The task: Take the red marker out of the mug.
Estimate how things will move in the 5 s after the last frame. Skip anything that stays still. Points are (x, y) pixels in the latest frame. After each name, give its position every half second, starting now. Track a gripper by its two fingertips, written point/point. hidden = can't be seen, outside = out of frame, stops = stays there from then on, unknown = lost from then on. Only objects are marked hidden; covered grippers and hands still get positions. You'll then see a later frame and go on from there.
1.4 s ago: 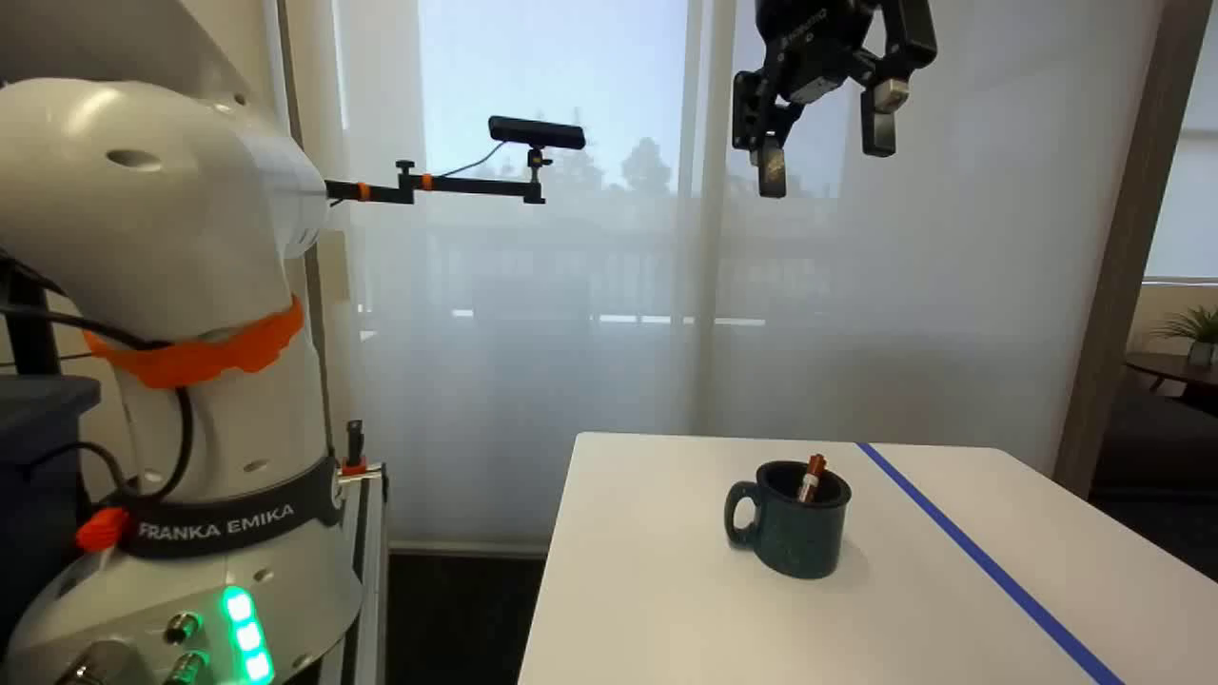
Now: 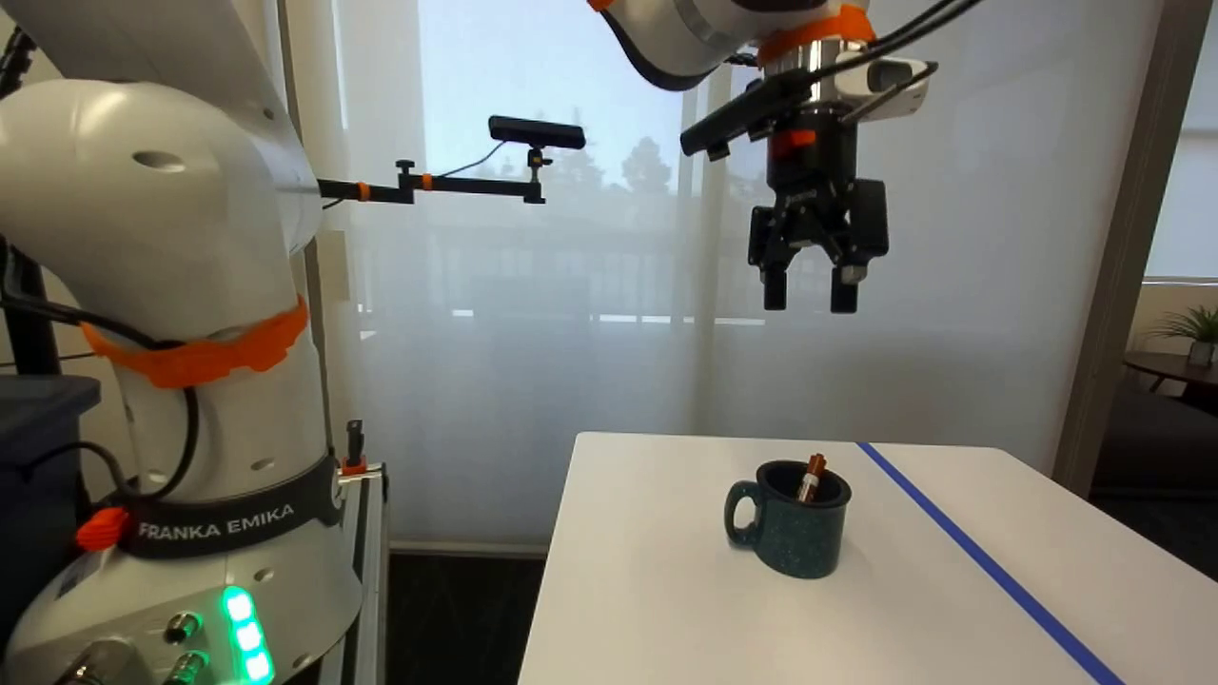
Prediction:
gripper: (846, 312)/(780, 311) (826, 385)/(769, 362) (854, 415)/(791, 387) (847, 423)/(782, 395) (851, 428)/(782, 399) (856, 452)/(783, 421) (843, 460)/(771, 430) (835, 471)/(784, 452) (831, 480)/(791, 465) (824, 490)/(786, 476) (817, 496)/(797, 488)

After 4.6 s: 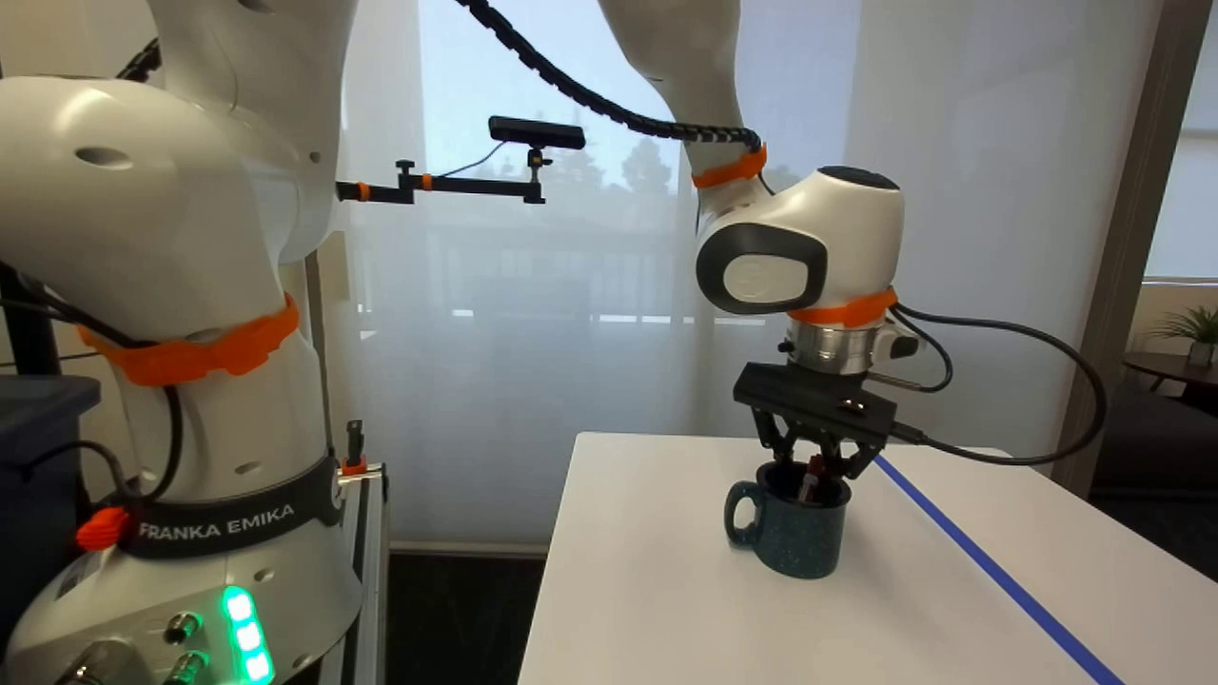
red marker: (805, 499) (805, 498) (805, 493) (819, 457) (870, 447) (906, 508) (898, 566) (894, 596) (897, 601) stops
gripper: (822, 492)/(785, 478) (816, 495)/(800, 489) (818, 486)/(802, 480) (829, 443)/(813, 437) (894, 429)/(876, 423) (938, 497)/(918, 489) (927, 562)/(909, 552) (925, 589)/(904, 575) (947, 595)/(879, 551) (970, 517)/(888, 476) (908, 446)/(843, 411)

